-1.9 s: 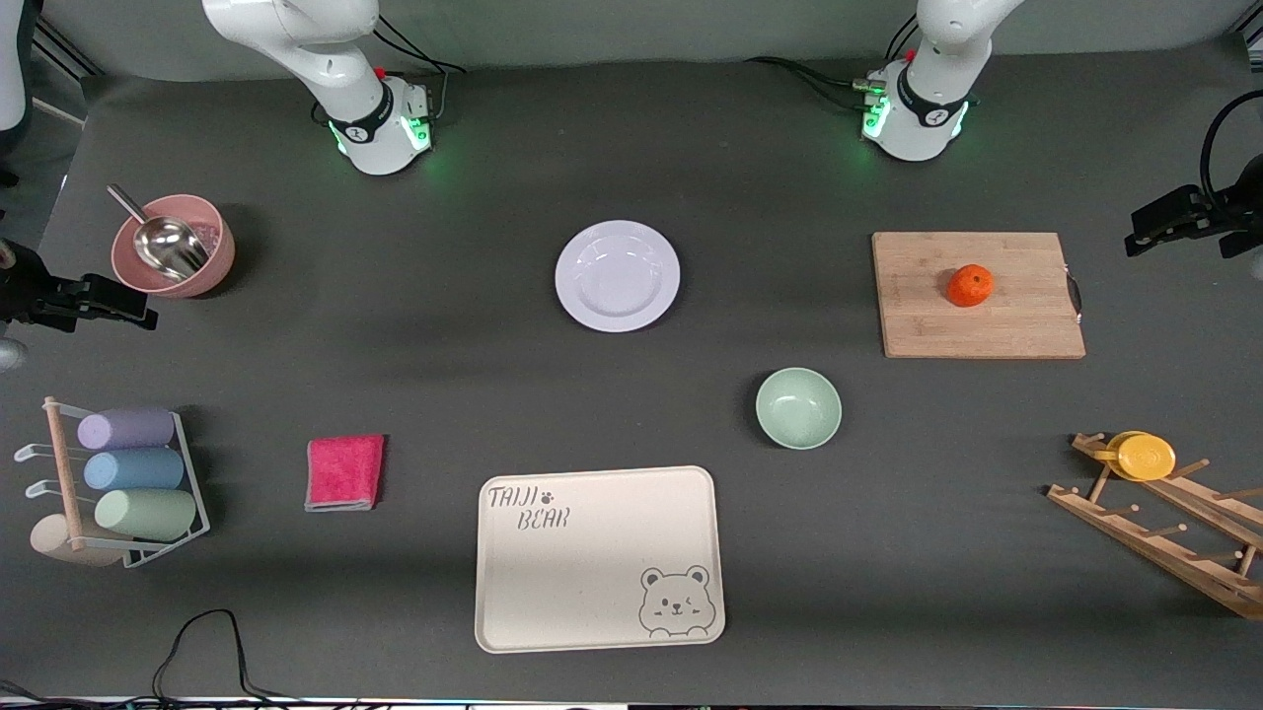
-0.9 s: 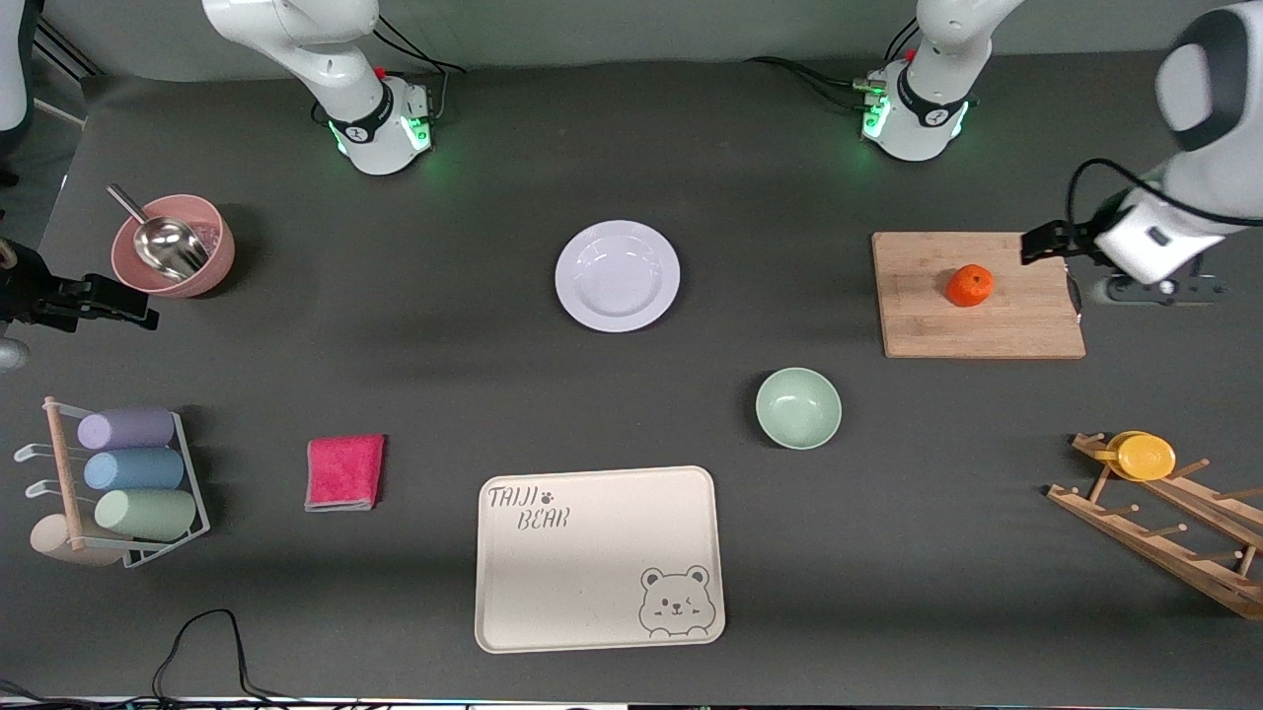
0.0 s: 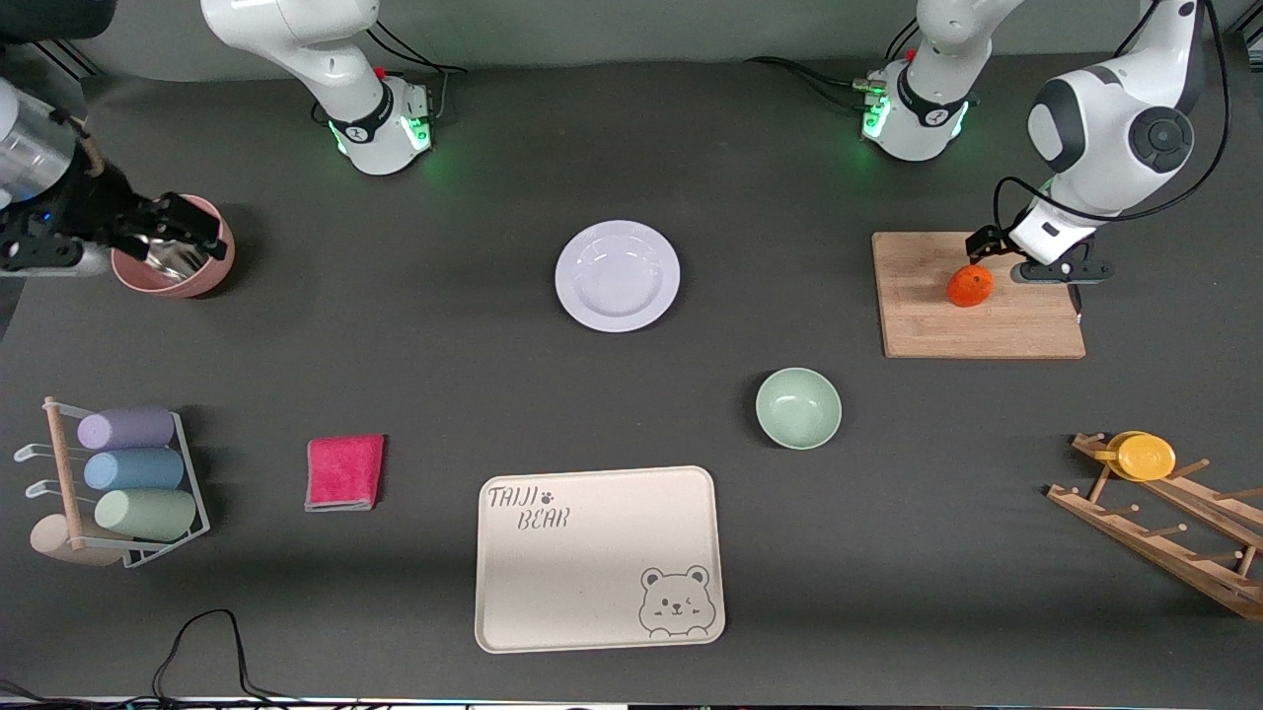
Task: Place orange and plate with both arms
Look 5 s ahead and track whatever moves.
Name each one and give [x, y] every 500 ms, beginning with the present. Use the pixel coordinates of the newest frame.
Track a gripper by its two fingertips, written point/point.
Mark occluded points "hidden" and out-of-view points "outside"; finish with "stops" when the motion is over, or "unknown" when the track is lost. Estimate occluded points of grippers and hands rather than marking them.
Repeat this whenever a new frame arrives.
orange: [969, 286] [969, 286] [969, 286] [971, 285] [984, 269] [908, 223] [794, 208] [663, 225] hidden hidden hidden
robot's left gripper: [975, 260]/[1029, 259] [959, 276]/[1009, 276] [946, 286]/[991, 286] [946, 291]/[981, 291] [962, 273]/[1002, 269] [896, 226]/[942, 215] [770, 204]/[816, 190] [633, 224]/[676, 217] [592, 237]/[631, 230] [594, 256]/[629, 249] [597, 268]/[636, 259]
robot's right gripper: [152, 252]/[223, 252] [207, 230]/[274, 229] [275, 225]/[325, 220] [360, 243]/[387, 231] [426, 260]/[437, 241] [469, 287]/[476, 266] [496, 286]/[503, 266] [503, 287]/[509, 266] [507, 288]/[512, 270] stops

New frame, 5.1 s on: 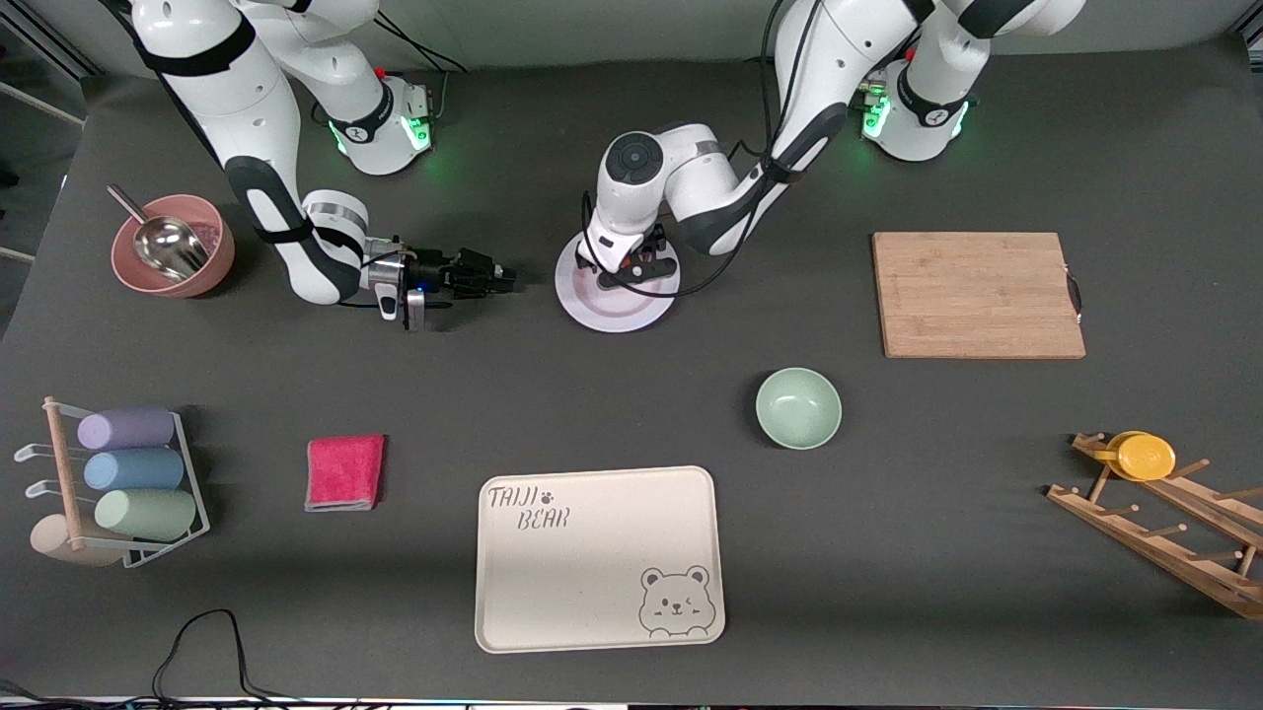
orange: hidden hidden [620, 262] [620, 262] [621, 262] [621, 262] [609, 280] [602, 336] [602, 419] [602, 501] [604, 524]
pale lavender plate: [618, 276] [618, 276] [618, 276] [618, 276] [619, 276] [619, 276] [605, 294] [596, 351] [595, 437] [594, 521] [596, 544]
robot's left gripper: [594, 267]/[639, 257] [595, 275]/[642, 264] [625, 338]/[680, 314] [744, 376]/[803, 344] [981, 364]/[1052, 338] [1135, 331]/[1213, 314] [1134, 318]/[1216, 303] [1124, 266]/[1205, 256] [1082, 236]/[1161, 232] [1074, 238]/[1153, 234] [1066, 237]/[1145, 235]
robot's right gripper: [513, 285]/[516, 275] [514, 286]/[517, 277] [520, 289]/[523, 279] [557, 289]/[560, 279] [563, 291]/[567, 282] [568, 287]/[568, 286] [554, 304]/[554, 303] [534, 313]/[534, 312] [516, 409]/[516, 409] [525, 521]/[525, 521] [532, 545]/[532, 545]

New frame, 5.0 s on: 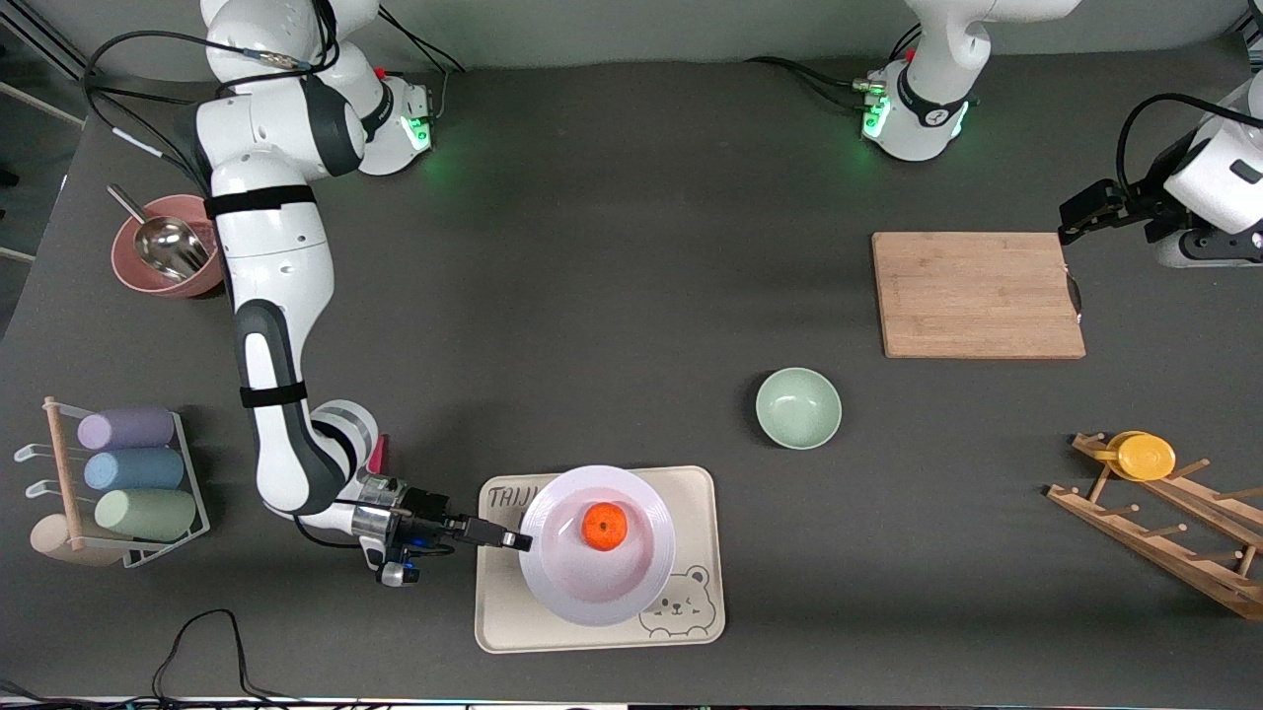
robot's left gripper: [1066, 237]/[1146, 235] [1070, 241]/[1151, 238] [1078, 246]/[1159, 243] [1111, 255]/[1190, 247] [1111, 261]/[1191, 253] [1111, 264]/[1191, 257] [1106, 267]/[1187, 260] stops
robot's right gripper: [532, 545]/[532, 545] [536, 541]/[536, 541] [538, 539]/[538, 539] [540, 539]/[542, 537] [537, 541]/[539, 539] [516, 542]/[522, 538] [450, 533]/[465, 529] [299, 497]/[341, 477] [118, 390]/[187, 373] [96, 313]/[172, 299] [89, 313]/[166, 300]

